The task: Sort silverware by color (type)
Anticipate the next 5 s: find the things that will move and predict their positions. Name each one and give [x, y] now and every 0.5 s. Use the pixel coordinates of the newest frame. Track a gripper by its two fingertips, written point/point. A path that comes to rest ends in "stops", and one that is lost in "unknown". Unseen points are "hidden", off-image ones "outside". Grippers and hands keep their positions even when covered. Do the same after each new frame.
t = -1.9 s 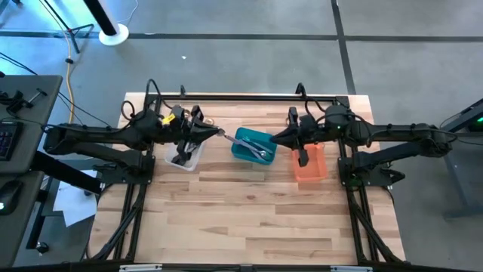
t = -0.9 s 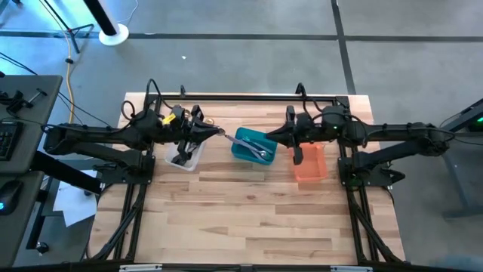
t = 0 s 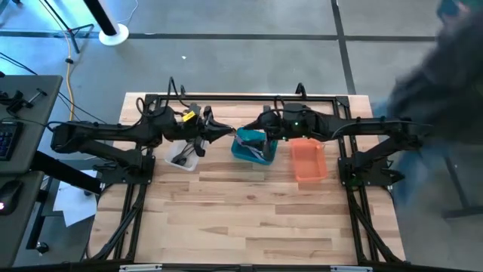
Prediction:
silver spoon: [239, 139] [240, 139] [241, 139] [242, 136] [244, 133] [246, 131] [268, 128] [280, 127] [277, 128] [265, 133] [253, 141]
robot's left gripper: [233, 128]/[233, 128] [237, 131]/[237, 131] [237, 131]/[237, 131] [237, 129]/[237, 129] [237, 128]/[237, 131] [226, 125]/[225, 132] [212, 120]/[211, 128] stops
robot's right gripper: [242, 142]/[243, 129] [239, 148]/[239, 135] [237, 146]/[237, 139] [237, 143]/[237, 142] [237, 142]/[237, 141] [246, 134]/[246, 133] [273, 128]/[273, 127] [276, 129]/[276, 129] [275, 131]/[275, 130] [257, 133]/[258, 132] [255, 144]/[256, 143]

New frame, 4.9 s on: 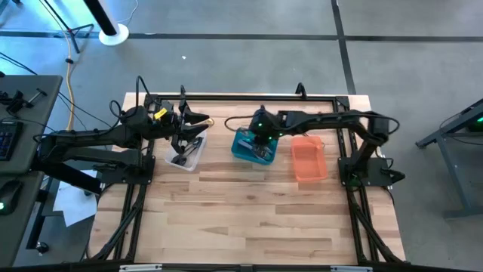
silver spoon: [253, 139] [256, 148] stops
robot's right gripper: [254, 141]/[254, 141] [257, 149]/[258, 148] [256, 150]/[257, 147] [255, 151]/[258, 143] [254, 151]/[258, 143] [253, 140]/[257, 131] [262, 130]/[265, 120] [276, 125]/[278, 114] [274, 129]/[275, 120] [275, 126]/[275, 125] [275, 126]/[275, 126]

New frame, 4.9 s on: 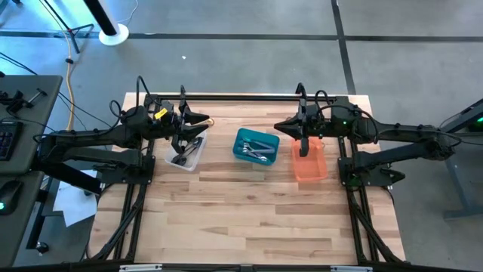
robot's left gripper: [210, 117]/[209, 125] [210, 116]/[209, 124] [204, 100]/[209, 104] [186, 96]/[193, 99] [180, 115]/[186, 117] [182, 121]/[188, 123] [182, 120]/[188, 123] [183, 122]/[183, 122] [183, 122]/[183, 122] [183, 117]/[183, 117] [181, 117]/[186, 119]

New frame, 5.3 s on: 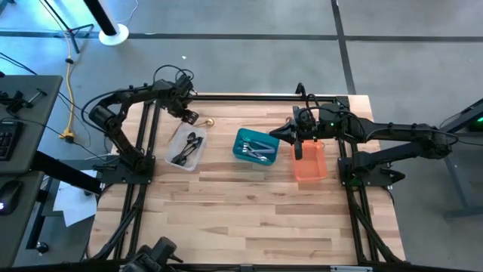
copper spoon: [179, 125] [179, 125] [179, 125] [179, 125] [184, 119] [190, 110] [197, 101] [212, 113] [221, 128] [221, 130] [224, 131]
robot's left gripper: [181, 118]/[187, 121] [181, 122]/[187, 125] [183, 124]/[185, 125] [185, 125]/[185, 125] [186, 121]/[186, 121] [186, 113]/[186, 113] [199, 95]/[199, 95] [214, 107]/[214, 107] [222, 124]/[222, 124] [223, 128]/[223, 128] [224, 129]/[224, 129]

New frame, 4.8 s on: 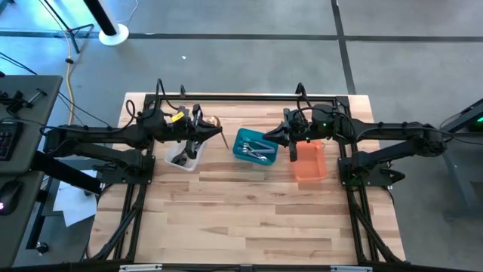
copper spoon: [221, 131] [228, 130] [237, 129] [242, 129] [244, 132] [244, 132] [244, 132] [244, 133] [244, 134] [248, 134] [280, 141]
robot's left gripper: [223, 129]/[223, 129] [227, 129]/[227, 129] [241, 127]/[241, 127] [245, 127]/[245, 127] [246, 130]/[246, 130] [246, 130]/[246, 130] [246, 129]/[246, 130] [246, 129]/[246, 134] [244, 129]/[243, 138] [242, 131]/[242, 140] [230, 127]/[231, 136]
robot's right gripper: [263, 137]/[263, 137] [262, 136]/[262, 136] [248, 136]/[250, 125] [240, 139]/[241, 127] [241, 138]/[241, 130] [241, 136]/[241, 135] [241, 136]/[241, 136] [241, 137]/[241, 137] [241, 137]/[241, 137] [245, 138]/[245, 137] [277, 143]/[277, 143]

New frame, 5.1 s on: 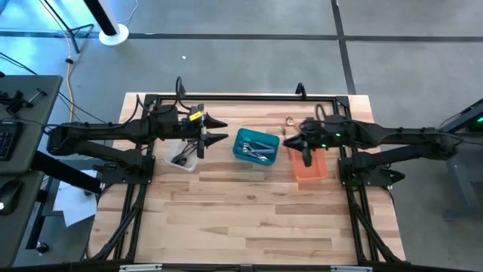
copper spoon: [286, 142] [297, 138] [297, 138] [306, 145] [312, 154] [309, 156] [309, 158] [311, 160] [314, 162] stops
robot's left gripper: [228, 126]/[229, 135] [222, 125]/[223, 135] [212, 128]/[212, 130] stops
robot's right gripper: [283, 143]/[283, 143] [295, 136]/[295, 136] [294, 135]/[294, 135] [303, 144]/[303, 144] [310, 157]/[310, 157] [307, 154]/[307, 154] [310, 158]/[311, 157] [309, 159]/[309, 159] [311, 162]/[311, 162] [311, 162]/[312, 161] [310, 164]/[315, 161]

